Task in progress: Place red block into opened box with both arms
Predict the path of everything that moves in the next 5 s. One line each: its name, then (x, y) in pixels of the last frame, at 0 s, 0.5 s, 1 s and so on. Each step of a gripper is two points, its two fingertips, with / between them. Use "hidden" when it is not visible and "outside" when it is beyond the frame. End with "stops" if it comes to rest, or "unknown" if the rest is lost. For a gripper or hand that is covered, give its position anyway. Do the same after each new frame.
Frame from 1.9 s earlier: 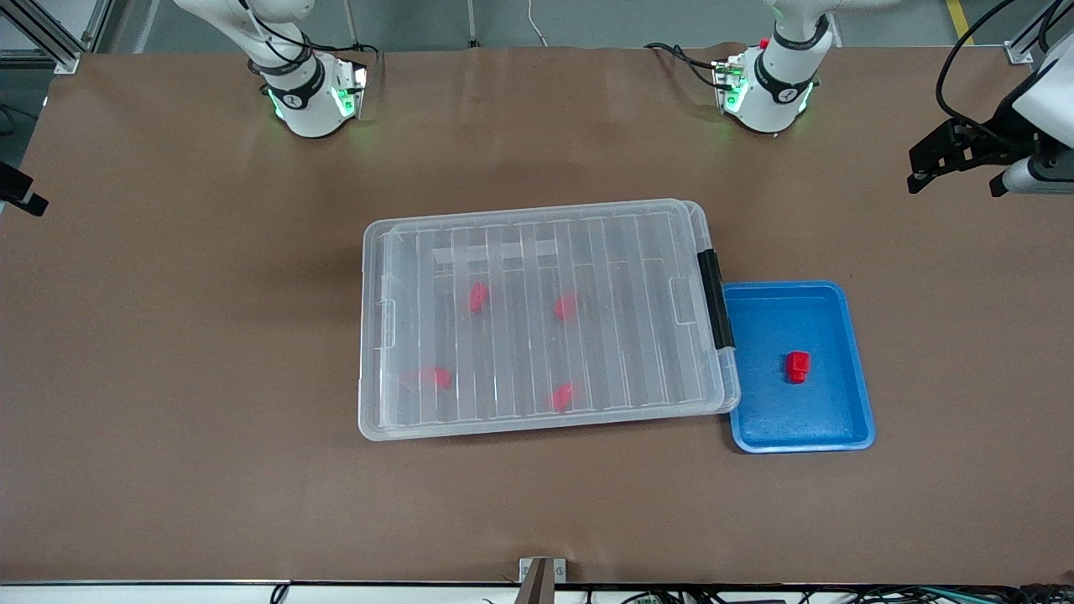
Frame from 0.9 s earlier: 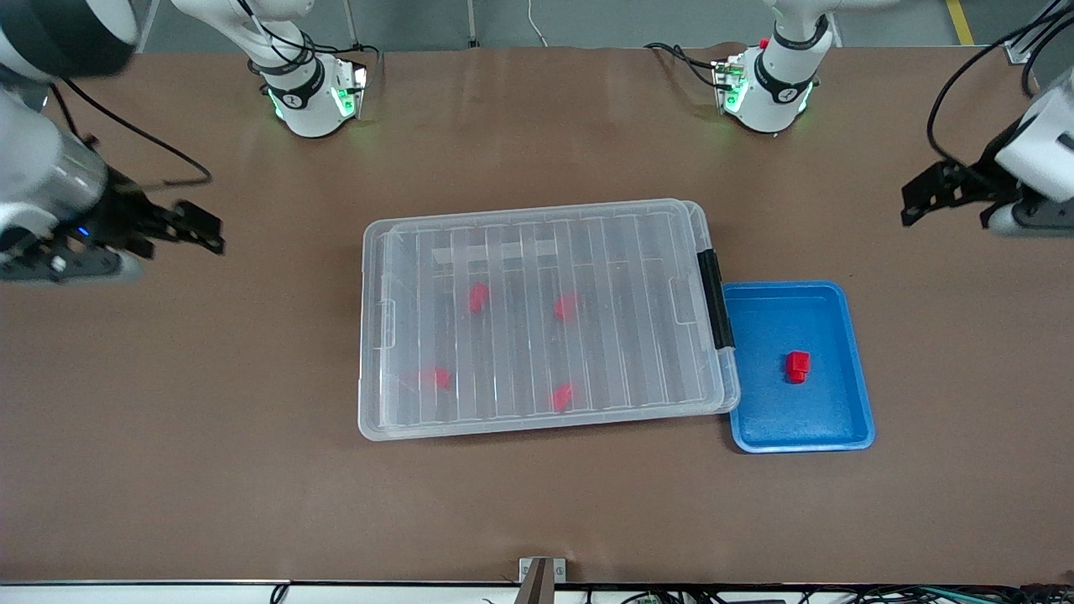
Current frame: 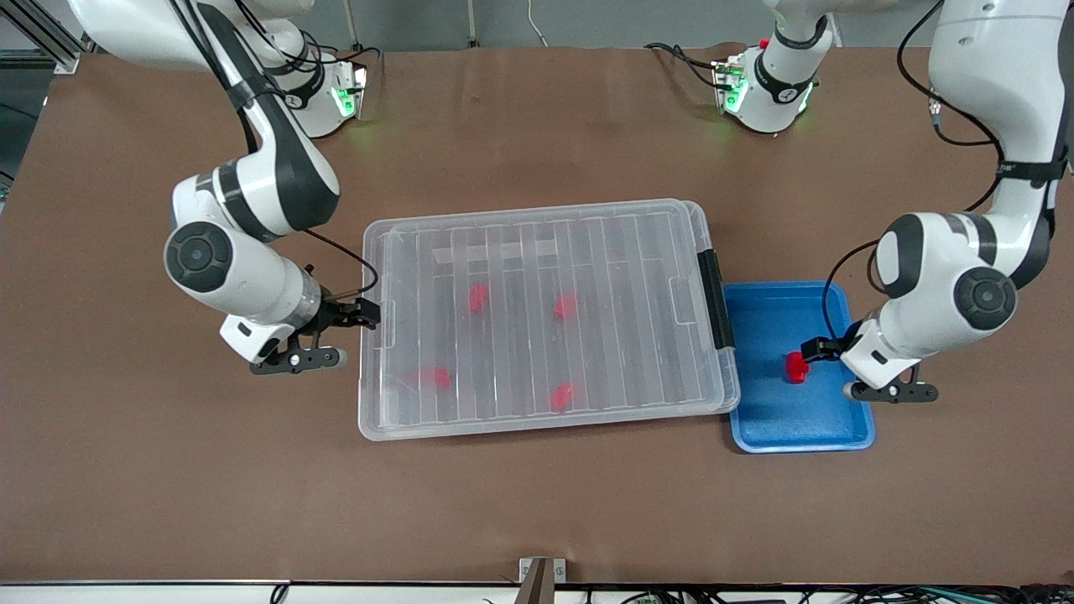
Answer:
clear plastic lid: (539, 319) (539, 319) (532, 319) (489, 320) (445, 322) (407, 324) stops
red block: (797, 367) (797, 367) (797, 367) (795, 345) (785, 319) (700, 299) hidden hidden hidden (638, 327) (638, 327)
robot's left gripper: (809, 359)/(855, 360) (791, 364)/(825, 365) (786, 363)/(807, 364) (788, 357)/(806, 358) (774, 309)/(794, 312) (680, 287)/(699, 287) (631, 300)/(648, 299) (630, 319)/(646, 317) (620, 328)/(650, 325) (629, 325)/(678, 317) (697, 319)/(759, 312)
robot's right gripper: (319, 330)/(370, 323) (326, 340)/(376, 333) (318, 344)/(369, 336) (282, 346)/(333, 336) (233, 347)/(284, 334) (189, 347)/(241, 333) (157, 338)/(214, 331) (59, 272)/(122, 285) outside/(34, 199) outside/(48, 214) outside/(45, 212)

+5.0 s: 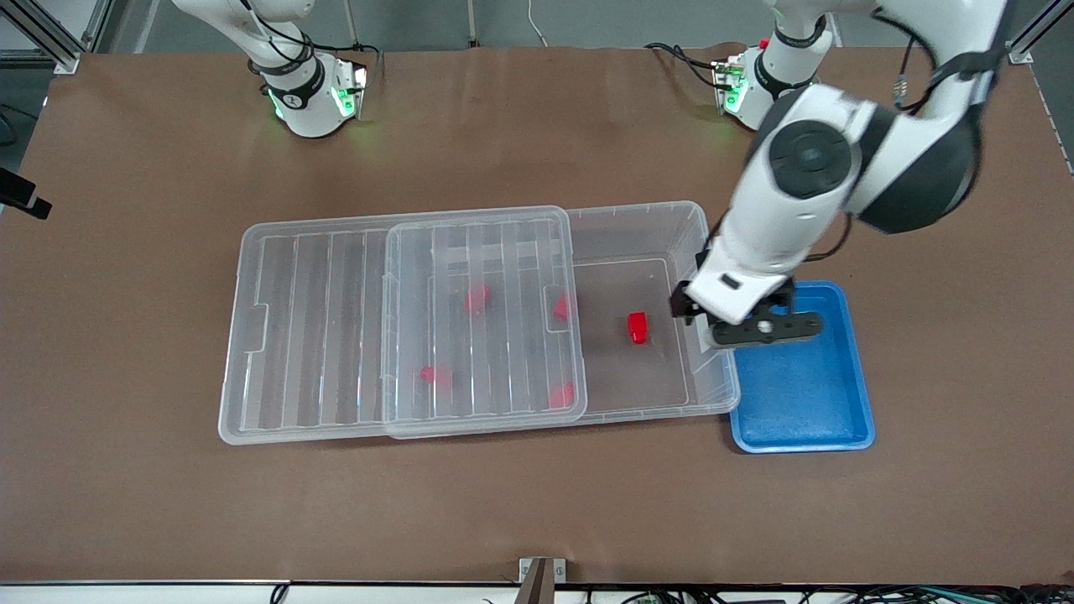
clear plastic lid: (403, 324) (403, 324) (403, 324) (403, 324) (403, 324) (403, 324) (403, 324) (403, 324) (404, 324) (440, 323) (477, 320)
robot's left gripper: (690, 318)/(751, 312) (790, 284)/(862, 280) (876, 246)/(952, 248) (906, 193)/(983, 195) stops
robot's right gripper: outside/(46, 212) outside/(43, 212) outside/(43, 212) outside/(43, 212) outside/(43, 212) outside/(52, 222) (137, 320)/(154, 318) (198, 332)/(199, 332) (230, 333)/(231, 333) (261, 332)/(262, 332) (305, 331)/(305, 331)

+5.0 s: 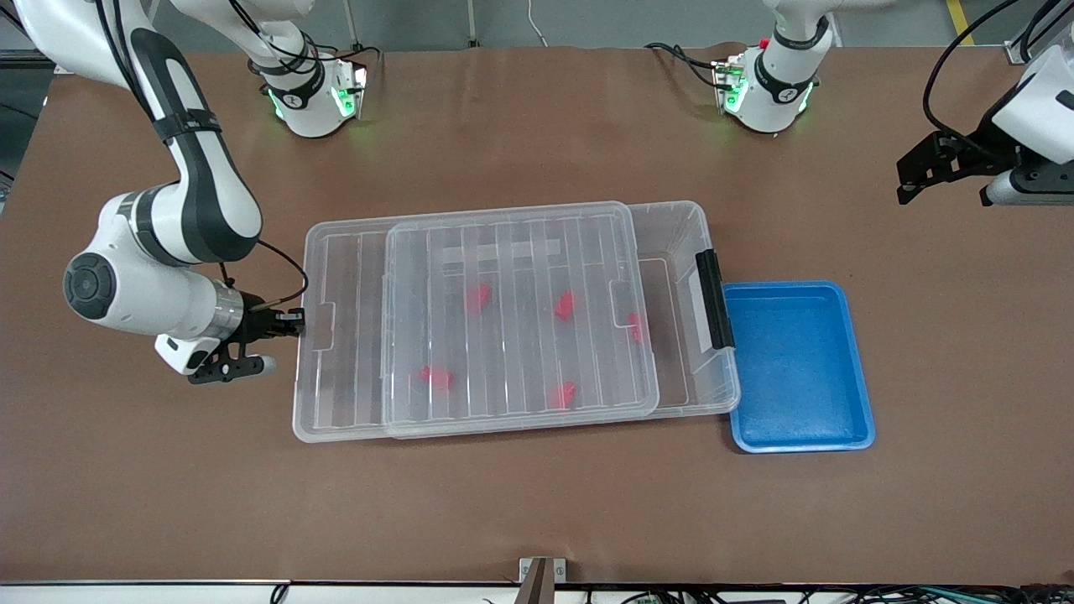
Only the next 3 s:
clear plastic lid: (475, 320) (503, 320) (515, 320) stops
robot's right gripper: (303, 331)/(304, 331) (331, 332)/(331, 332) (340, 334)/(341, 333) (232, 333)/(269, 333) (62, 245)/(122, 257) outside/(50, 199) outside/(55, 202)

